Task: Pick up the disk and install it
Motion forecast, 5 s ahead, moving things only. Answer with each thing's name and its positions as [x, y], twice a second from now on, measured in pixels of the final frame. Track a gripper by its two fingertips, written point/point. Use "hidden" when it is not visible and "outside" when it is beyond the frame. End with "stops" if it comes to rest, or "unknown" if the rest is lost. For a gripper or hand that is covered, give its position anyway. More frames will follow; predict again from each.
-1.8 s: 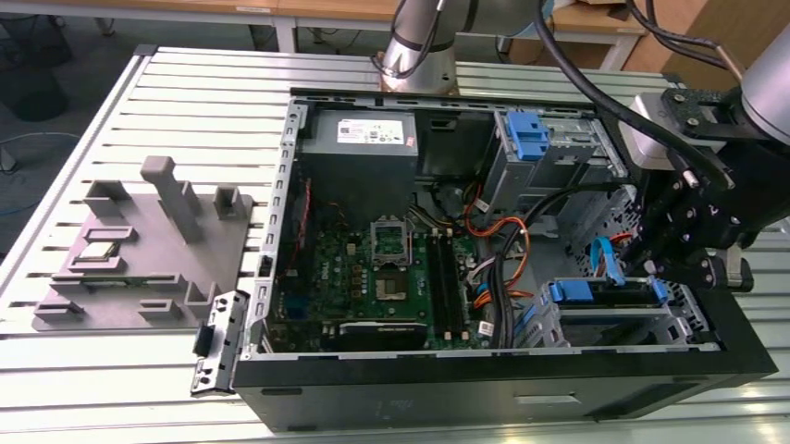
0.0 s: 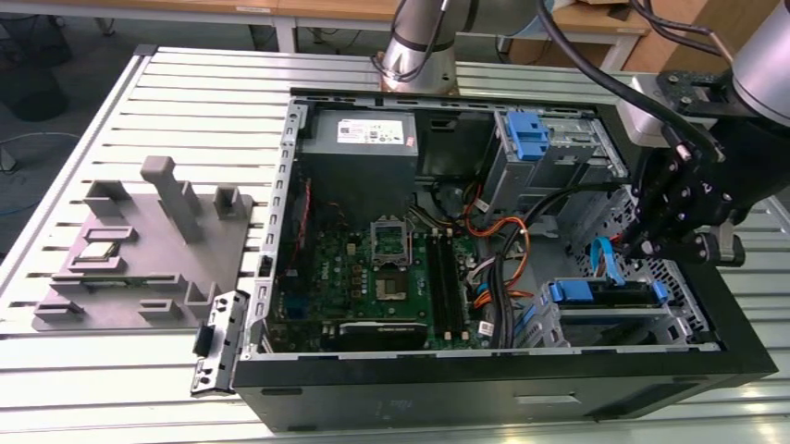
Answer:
black power connector with orange wires: [638, 243] [638, 243] [640, 242] [643, 240] [645, 238] [647, 238] [649, 238] stops
gripper: [628, 242]/[632, 254] [626, 237]/[630, 249] [624, 230]/[628, 242] [627, 228]/[631, 240] [630, 226]/[634, 238] [633, 223]/[637, 235] [637, 222]/[641, 234] [639, 221]/[643, 233] [644, 220]/[648, 232] [649, 217]/[653, 229] [657, 219]/[661, 230]

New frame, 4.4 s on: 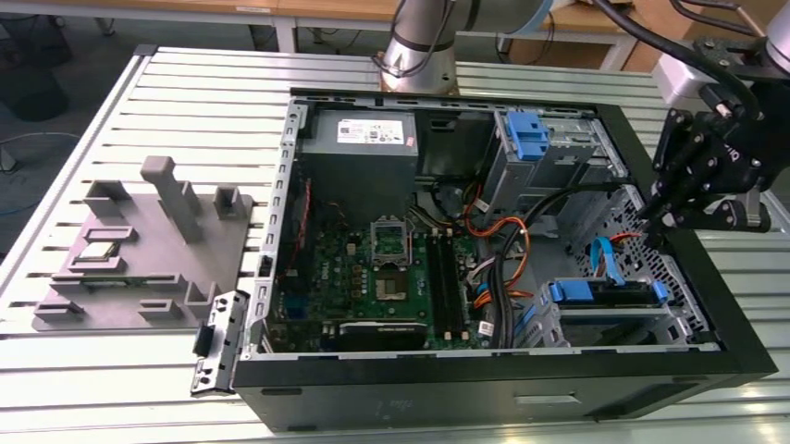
gripper: [648, 217]/[652, 229] [656, 218]/[661, 229] [656, 222]/[661, 233] [656, 226]/[661, 237] [656, 226]/[661, 238] [654, 228]/[659, 239] [651, 229]/[655, 241] [650, 232]/[655, 244] [651, 236]/[656, 248] stops

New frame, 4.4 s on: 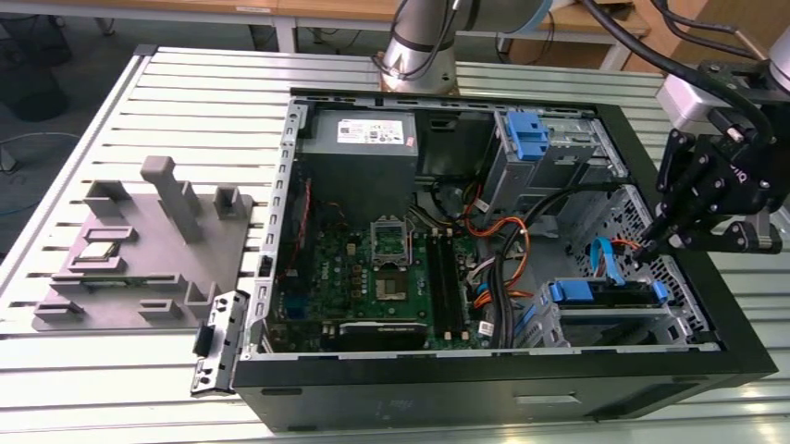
gripper: [652, 238]/[657, 250] [652, 238]/[658, 250] [655, 237]/[660, 249] [656, 236]/[662, 248] [658, 241]/[663, 253] [660, 249]/[666, 261] [660, 252]/[666, 263] [664, 248]/[671, 259] [663, 245]/[670, 257] [660, 240]/[667, 251] [657, 235]/[663, 247]

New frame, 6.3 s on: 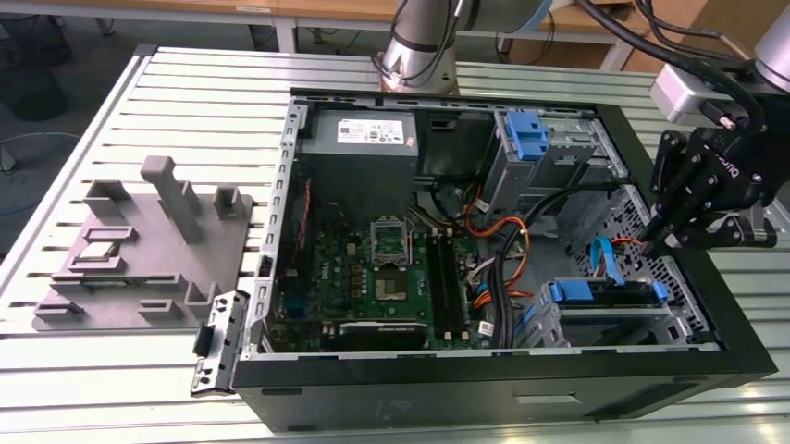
black power connector with orange wires: [653, 249] [652, 252] [651, 255] [649, 257] [648, 260] [646, 261] [644, 261] [641, 261] stops
gripper: [648, 241]/[654, 252] [645, 241]/[651, 253] [644, 245]/[649, 257] [645, 252]/[652, 263] [645, 257]/[652, 268] [644, 259]/[650, 270] [644, 259]/[650, 270] [634, 256]/[640, 267] stops

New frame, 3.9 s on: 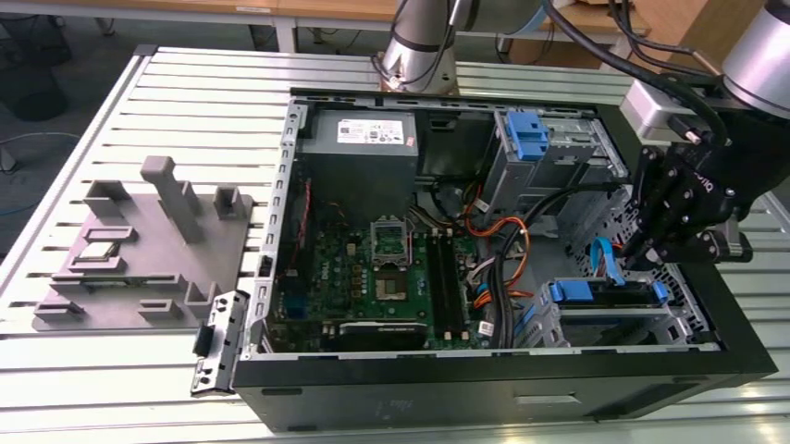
black power connector with orange wires: [636, 260] [636, 260] [636, 260] [636, 260] [637, 259] [639, 259] [643, 264] [643, 268] [639, 272] stops
gripper: [631, 255]/[636, 267] [630, 255]/[636, 267] [630, 255]/[636, 267] [632, 258]/[634, 264] [632, 258]/[635, 263] [636, 255]/[638, 260] [640, 262]/[643, 267] [638, 265]/[641, 270] [637, 267]/[639, 272] [636, 271]/[639, 276] [634, 274]/[637, 279]

